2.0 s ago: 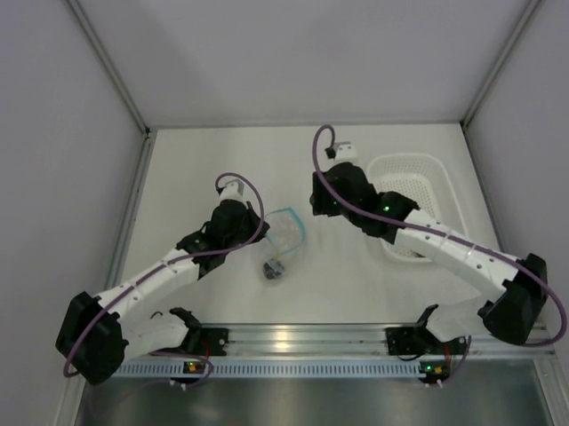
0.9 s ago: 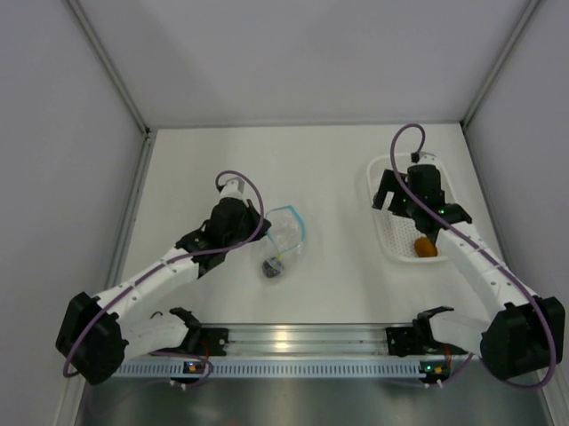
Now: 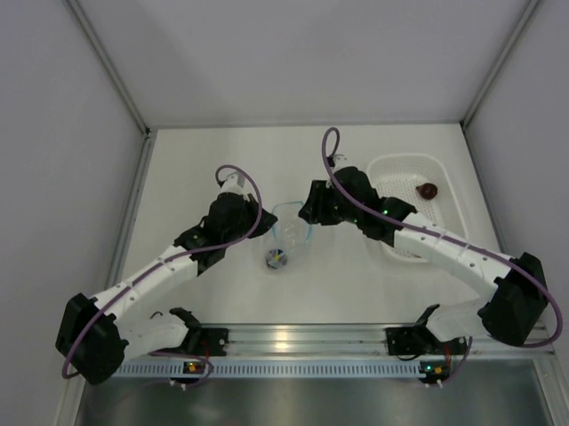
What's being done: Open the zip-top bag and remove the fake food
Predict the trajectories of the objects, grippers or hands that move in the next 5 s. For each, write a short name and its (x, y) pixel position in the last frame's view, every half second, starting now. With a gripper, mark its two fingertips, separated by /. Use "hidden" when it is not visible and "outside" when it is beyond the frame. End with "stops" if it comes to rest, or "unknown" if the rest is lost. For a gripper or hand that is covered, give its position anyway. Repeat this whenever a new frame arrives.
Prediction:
clear zip-top bag with blue seal: (286, 235) (285, 234) (279, 239) (271, 249) (285, 244) (305, 245) (311, 267) (300, 275) (296, 259) (306, 234) (315, 233)
dark wrinkled fake fruit: (276, 259) (284, 249) (273, 258) (258, 268) (275, 255) (297, 257) (300, 276) (288, 286) (284, 272) hidden hidden
robot's left gripper: (275, 218)/(275, 218) (279, 215)/(279, 215) (274, 217)/(274, 217) (265, 228)/(265, 228) (278, 222)/(278, 222) (315, 222)/(315, 222) (317, 245)/(317, 245) (304, 259)/(304, 259) (304, 232)/(304, 232) (294, 210)/(294, 210) (296, 238)/(296, 238)
robot's right gripper: (300, 213)/(311, 213) (275, 236)/(285, 234) (274, 241)/(285, 239) (265, 254)/(279, 252) (282, 253)/(295, 251) (319, 245)/(333, 245) (310, 255)/(323, 254) (295, 268)/(305, 267) (293, 261)/(299, 261) (312, 218)/(321, 218) (323, 235)/(332, 233)

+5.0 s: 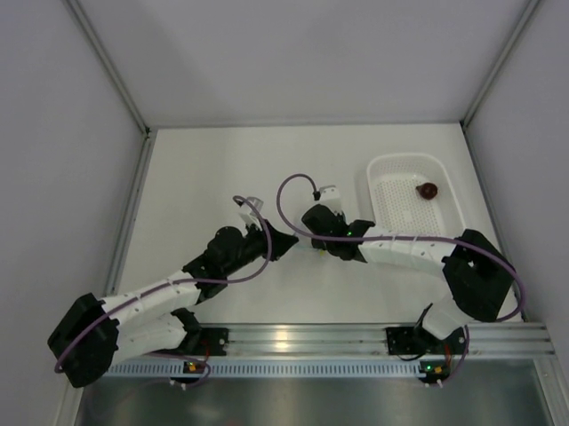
clear zip-top bag with blue seal: (315, 233) (319, 238) (318, 237) (317, 236) (315, 232) (310, 231) (305, 238) (318, 230) (318, 226) (318, 217) (324, 208)
robot's left gripper: (296, 238)/(296, 238) (299, 240)/(299, 240) (299, 242)/(299, 242) (299, 242)/(299, 242) (301, 231)/(301, 231) (286, 226)/(286, 226) (289, 229)/(289, 229) (299, 231)/(299, 231) (295, 232)/(295, 232) (294, 223)/(294, 223) (301, 224)/(301, 224)
robot's right gripper: (323, 235)/(332, 233) (313, 244)/(330, 241) (309, 247)/(327, 243) (312, 242)/(325, 239) (310, 237)/(323, 233) (304, 239)/(318, 234) (298, 244)/(310, 238) (320, 233)/(334, 230) (309, 235)/(322, 231) (305, 243)/(318, 236) (311, 239)/(323, 235)

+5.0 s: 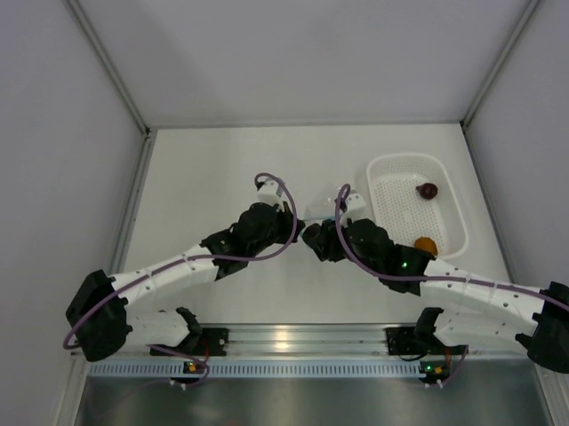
clear zip-top bag with blue seal: (324, 208) (326, 202) (313, 202) (298, 221) (296, 222) (288, 222) (270, 213) (258, 206) (247, 199) (266, 200) (264, 193)
dark wrinkled fake fruit: (313, 235) (315, 228) (299, 240) (287, 280) (287, 290) (337, 215) (397, 211) (401, 216) (404, 220) stops
robot's left gripper: (301, 224)/(301, 224) (300, 225)/(300, 225) (286, 224)/(286, 224) (270, 221)/(270, 221) (265, 217)/(265, 217) (257, 218)/(257, 218) (239, 208)/(239, 208) (218, 200)/(218, 200) (232, 191)/(232, 191) (252, 189)/(268, 189) (229, 185)/(261, 181)
robot's right gripper: (311, 239)/(323, 235) (312, 231)/(325, 229) (296, 247)/(307, 240) (289, 286)/(292, 277) (289, 295)/(292, 286) (336, 217)/(347, 214) (397, 210)/(411, 215) (396, 217)/(416, 222) (389, 203)/(422, 211) (391, 206)/(424, 213) (405, 204)/(441, 211)

